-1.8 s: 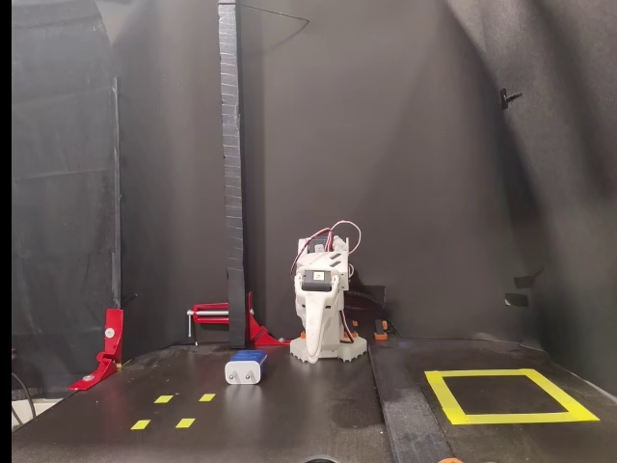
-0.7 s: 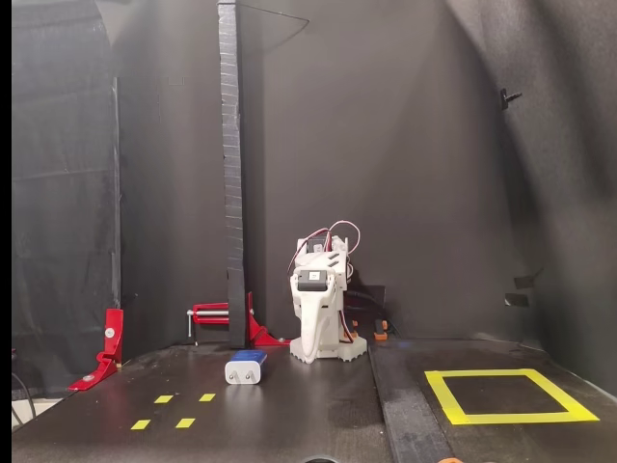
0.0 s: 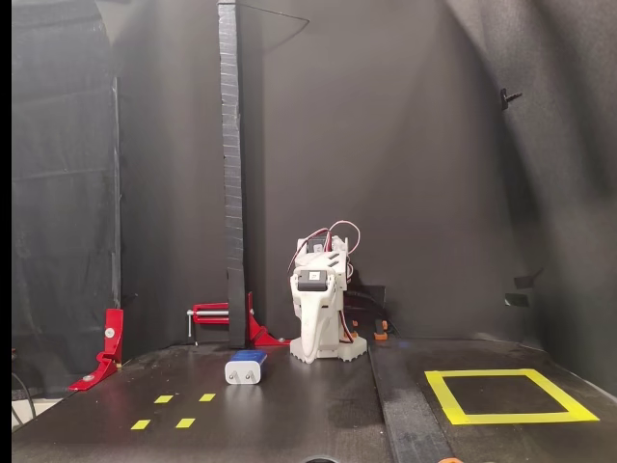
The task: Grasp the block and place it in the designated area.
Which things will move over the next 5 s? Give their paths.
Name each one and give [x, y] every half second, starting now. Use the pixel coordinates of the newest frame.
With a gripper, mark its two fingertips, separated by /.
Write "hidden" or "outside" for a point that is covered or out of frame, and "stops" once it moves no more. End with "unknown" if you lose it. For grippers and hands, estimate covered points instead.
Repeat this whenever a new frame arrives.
gripper: [311, 365]/[311, 365] [312, 354]/[312, 354] [305, 267]/[305, 267] [301, 237]/[301, 237] [235, 252]/[235, 252] [186, 253]/[186, 253] [174, 262]/[174, 262] [187, 282]/[187, 282] [219, 304]/[219, 304] [237, 306]/[237, 306] [241, 310]/[241, 310]

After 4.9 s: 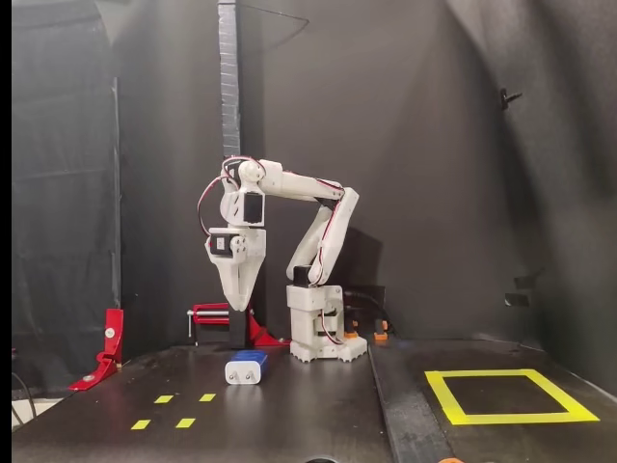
gripper: [240, 310]/[240, 310] [243, 310]/[243, 310] [235, 311]/[235, 311] [239, 311]/[239, 311] [236, 312]/[236, 312] [236, 314]/[260, 314] [230, 312]/[283, 314] [231, 316]/[285, 318] [227, 334]/[281, 338] [225, 353]/[277, 359] [222, 367]/[276, 374]

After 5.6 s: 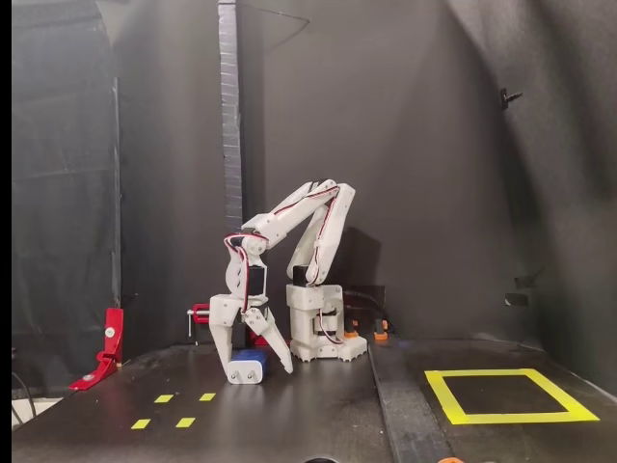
blue and white charger: [247, 367] [244, 367] [240, 367] [240, 358] [241, 344] [243, 330] [240, 308] [259, 304] [303, 311] [370, 317] [432, 314]
gripper: [230, 377]/[283, 383] [229, 381]/[269, 386] [229, 383]/[262, 388] [229, 381]/[262, 386] [233, 370]/[266, 372] [225, 341]/[260, 342] [222, 310]/[258, 310] [228, 314]/[264, 314] [272, 326]/[312, 327] [349, 333]/[393, 333] [413, 330]/[456, 329]

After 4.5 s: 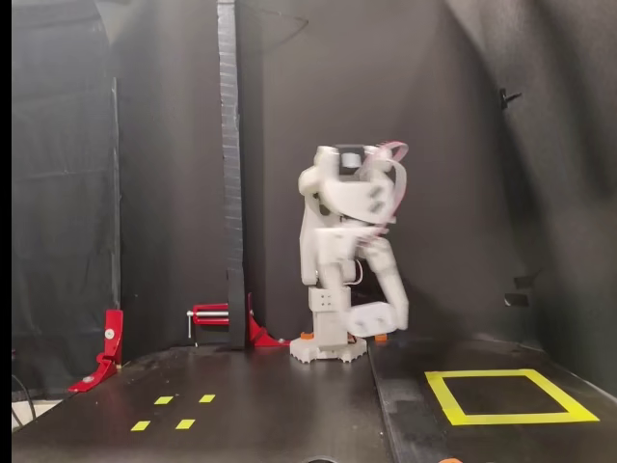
blue and white charger: [370, 317] [432, 314] [458, 309] [472, 340] [481, 366] [484, 379] stops
gripper: [349, 333]/[393, 333] [413, 330]/[456, 329] [440, 322]/[481, 321] [450, 341]/[490, 340] [459, 385]/[499, 388] [463, 392]/[504, 395] [465, 391]/[527, 395] [465, 389]/[537, 393] [457, 368]/[528, 373] [446, 317]/[517, 314] [443, 314]/[505, 310]

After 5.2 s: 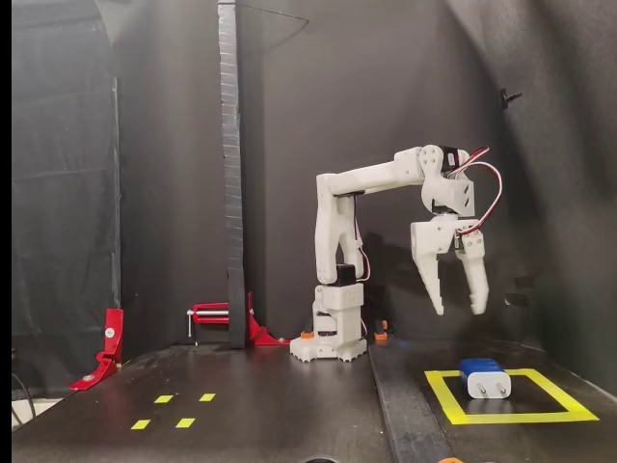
gripper: [444, 317]/[478, 315] [445, 315]/[445, 315] [447, 314]/[447, 314] [445, 319]/[445, 319] [380, 341]/[380, 341] [302, 349]/[302, 349] [291, 350]/[291, 350] [293, 334]/[293, 334] [310, 328]/[310, 328] [317, 345]/[317, 345] [320, 366]/[320, 366]

